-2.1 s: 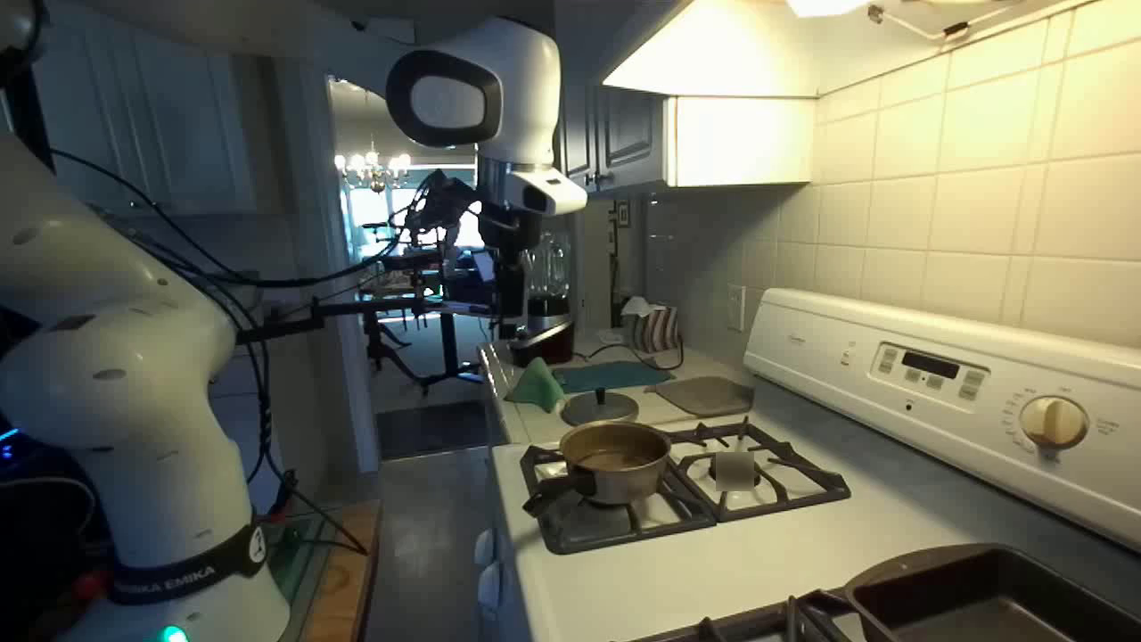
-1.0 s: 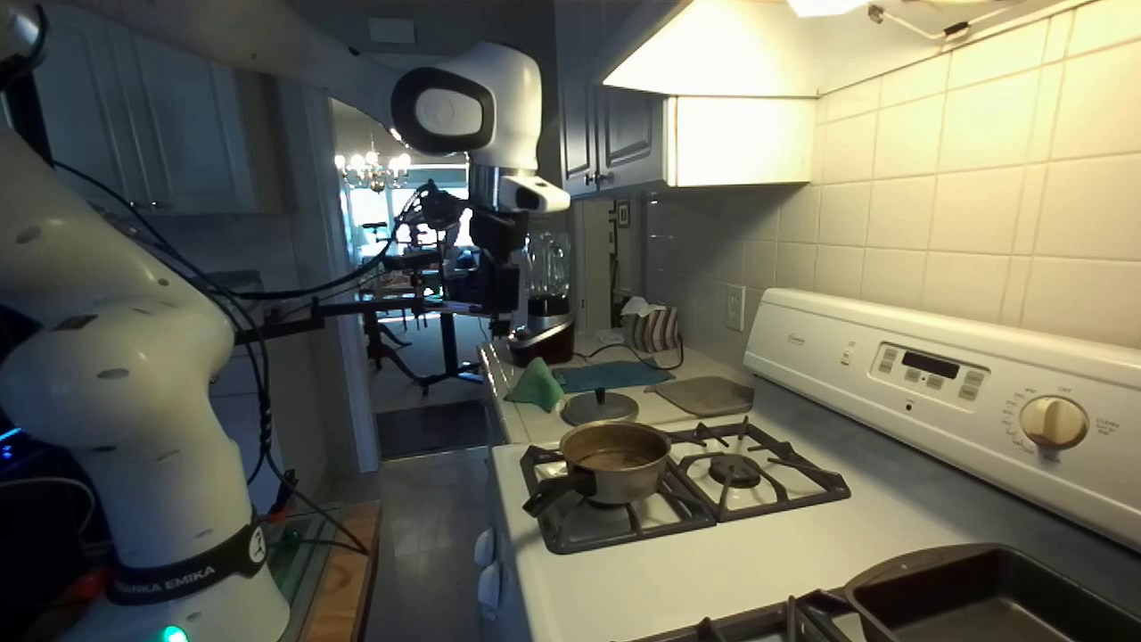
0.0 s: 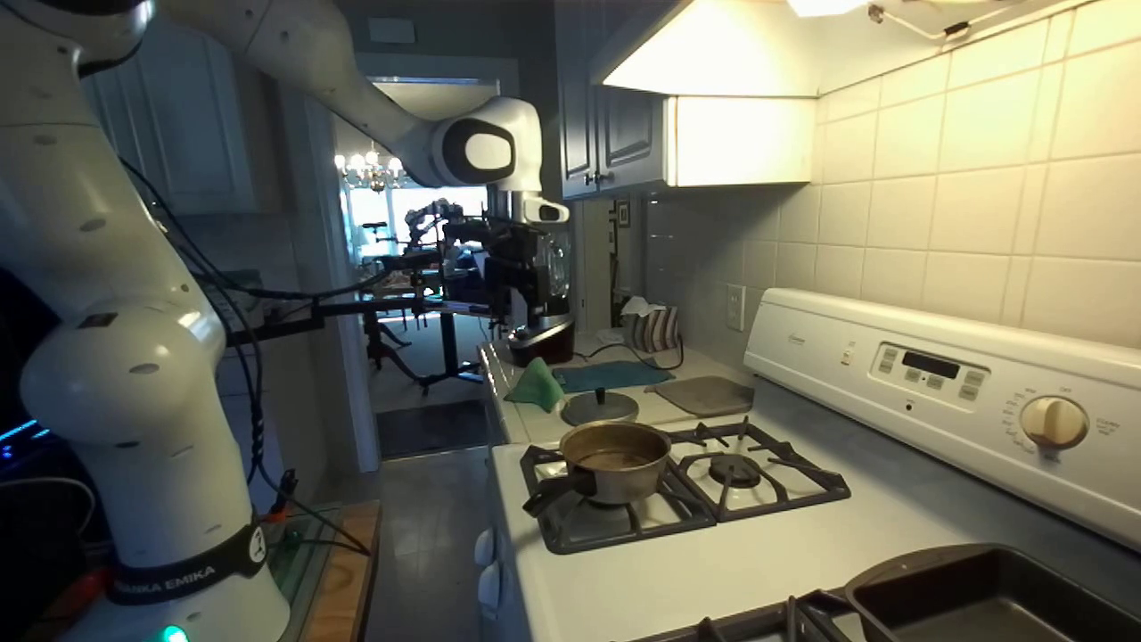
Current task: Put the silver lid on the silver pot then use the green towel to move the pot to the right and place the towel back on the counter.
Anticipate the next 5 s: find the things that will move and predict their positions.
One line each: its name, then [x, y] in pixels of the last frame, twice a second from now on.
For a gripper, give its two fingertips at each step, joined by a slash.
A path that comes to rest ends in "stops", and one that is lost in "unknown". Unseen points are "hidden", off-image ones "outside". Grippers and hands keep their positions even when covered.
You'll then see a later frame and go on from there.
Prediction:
gripper: [534, 327]/[504, 317] [545, 334]/[513, 324] [550, 336]/[518, 327] [557, 333]/[525, 324] [574, 343]/[539, 338] [590, 356]/[553, 354] [601, 364]/[564, 363] [616, 373]/[578, 372] [620, 384]/[582, 382] [622, 390]/[584, 388] [615, 396]/[593, 394]

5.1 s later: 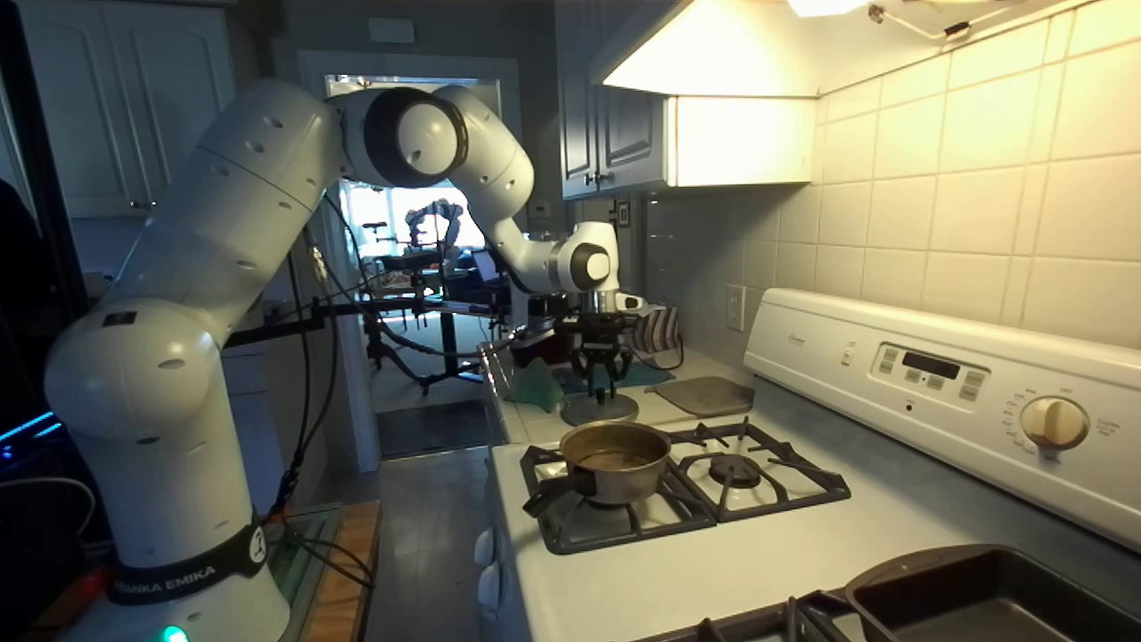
silver lid: [599, 408] [599, 408] [602, 408] [602, 390] [611, 365] [629, 370] [633, 391] [626, 408] [626, 420] [624, 427] [620, 431]
gripper: [614, 396]/[594, 395] [618, 396]/[593, 395] [612, 398]/[602, 398] [609, 379]/[598, 379] [616, 350]/[606, 351] [640, 353]/[629, 353] [644, 376]/[633, 376] [629, 391]/[618, 389] [635, 402]/[625, 400] [631, 410]/[621, 407] [625, 415]/[615, 412]

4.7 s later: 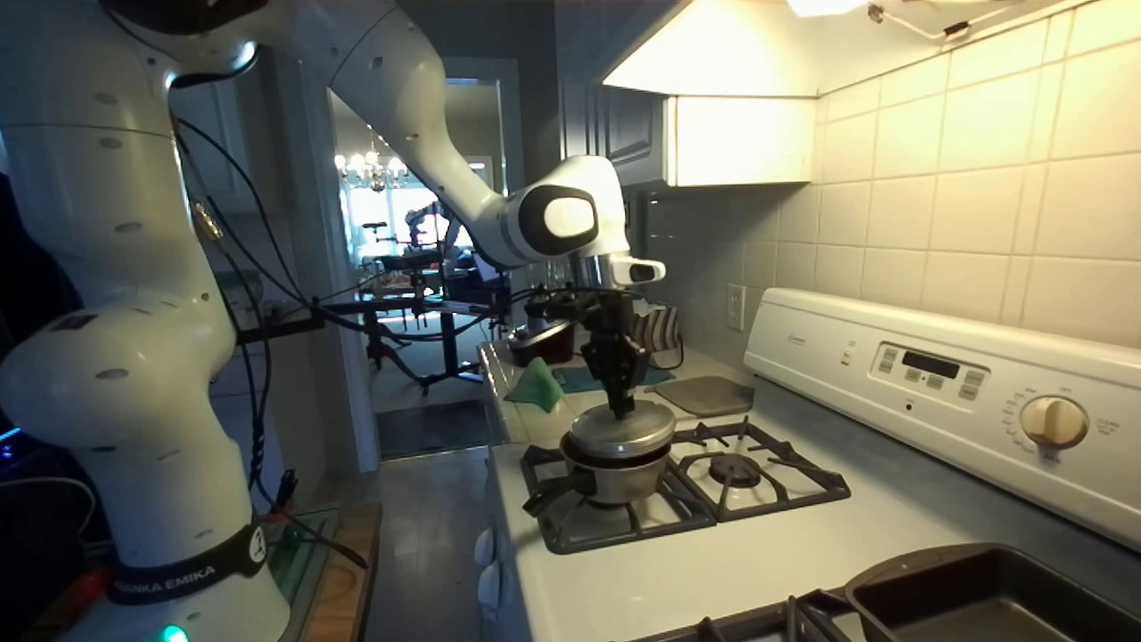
green towel: [535, 385] [535, 385] [535, 385] [535, 385] [535, 385] [535, 385] [535, 385] [535, 385] [535, 385] [540, 390] [560, 380]
gripper: [629, 411]/[619, 409] [624, 416]/[614, 413] [623, 418]/[613, 415] [625, 421]/[609, 416] [618, 391]/[584, 385] [562, 356]/[525, 356] [568, 367]/[529, 367] [556, 369]/[518, 366] [550, 382]/[521, 379] [546, 388]/[538, 386] [554, 378]/[552, 377]

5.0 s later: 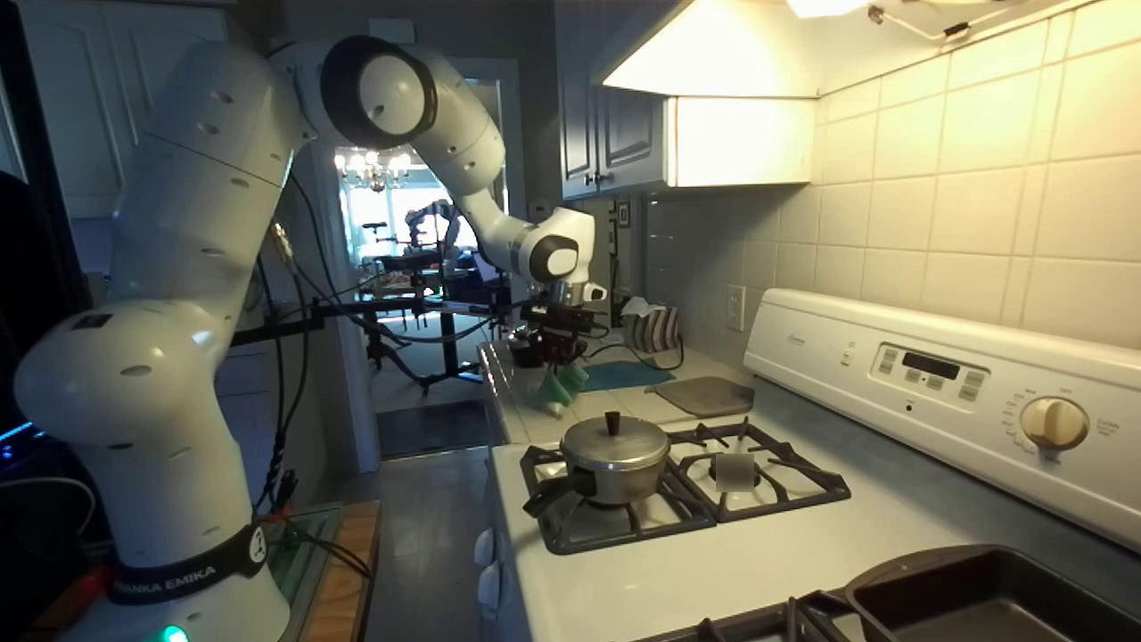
green towel: [560, 380] [553, 366] [528, 369] [508, 383] [510, 383] [523, 389] [531, 398] [540, 405] [547, 416] [550, 428] [554, 440]
gripper: [554, 378]/[552, 377] [545, 360]/[543, 360] [520, 363]/[519, 362] [503, 375]/[502, 374] [511, 376]/[511, 375] [525, 383]/[525, 382] [535, 389]/[535, 388] [543, 396]/[544, 395] [547, 407]/[548, 405] [552, 418]/[553, 416] [556, 430]/[558, 428]

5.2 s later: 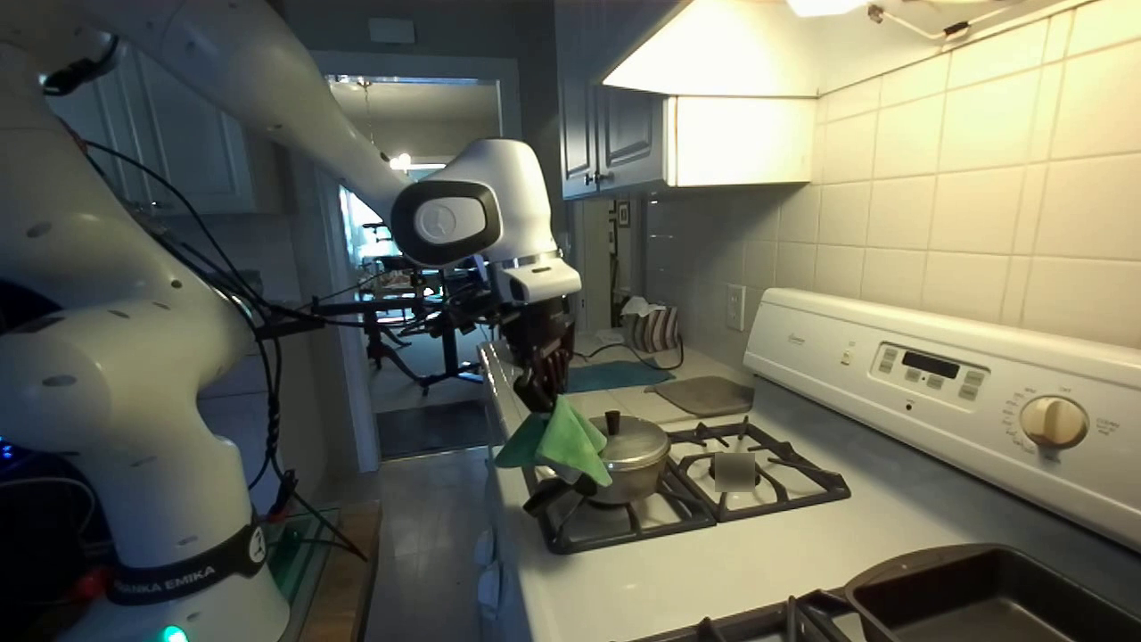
green towel: [556, 446] [558, 453] [560, 474] [570, 510] stops
gripper: [557, 434]/[558, 432] [560, 440]/[562, 437] [554, 446]/[567, 428] [552, 445]/[570, 418] [560, 443]/[562, 419] [566, 455]/[549, 433] [587, 459]/[556, 440] [593, 474]/[554, 454] [591, 487]/[550, 468] [587, 494]/[547, 476] [591, 497]/[551, 479]

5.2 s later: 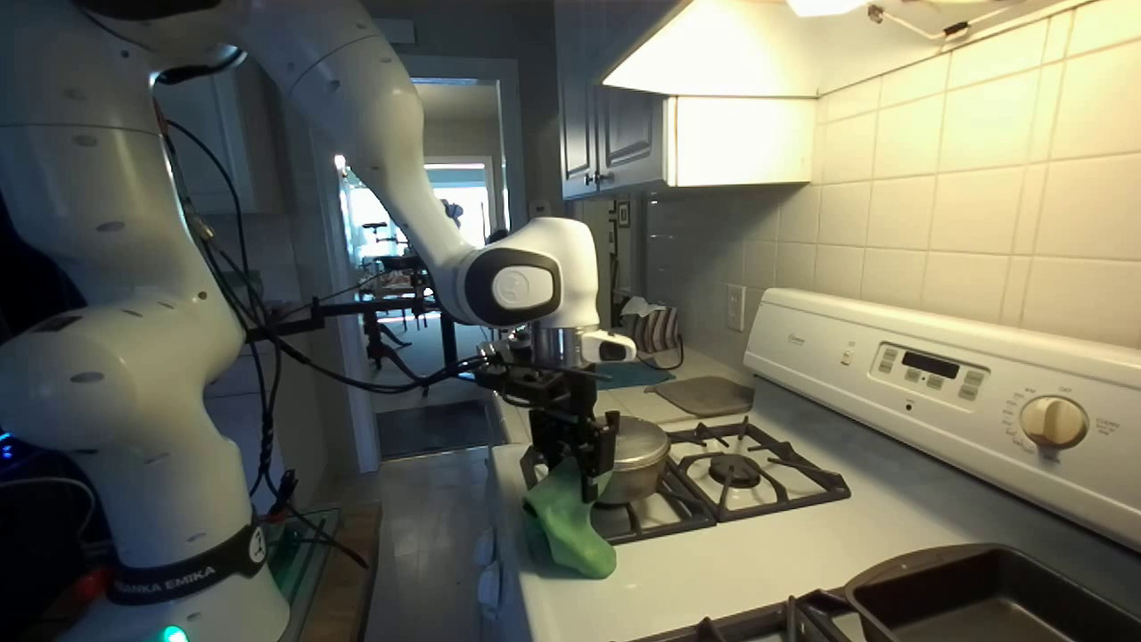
silver lid: [615, 440] [624, 444] [627, 440] [632, 430] [642, 420] [649, 400] [663, 390] [678, 383] [693, 376] [709, 383] [722, 389]
silver pot: [611, 465] [621, 469] [623, 465] [628, 454] [639, 444] [647, 422] [661, 411] [675, 404] [690, 396] [706, 403] [720, 408]
green towel: [567, 515] [567, 517] [570, 514] [576, 502] [585, 490] [592, 467] [607, 453] [625, 442] [642, 432] [658, 438] [672, 444]
gripper: [591, 499]/[558, 485] [585, 499]/[571, 493] [587, 496]/[573, 490] [596, 478]/[582, 473] [606, 468]/[592, 464] [617, 447]/[603, 444] [627, 425]/[614, 422] [646, 412]/[632, 410] [664, 416]/[650, 414] [684, 422]/[669, 420] [695, 429]/[681, 426]

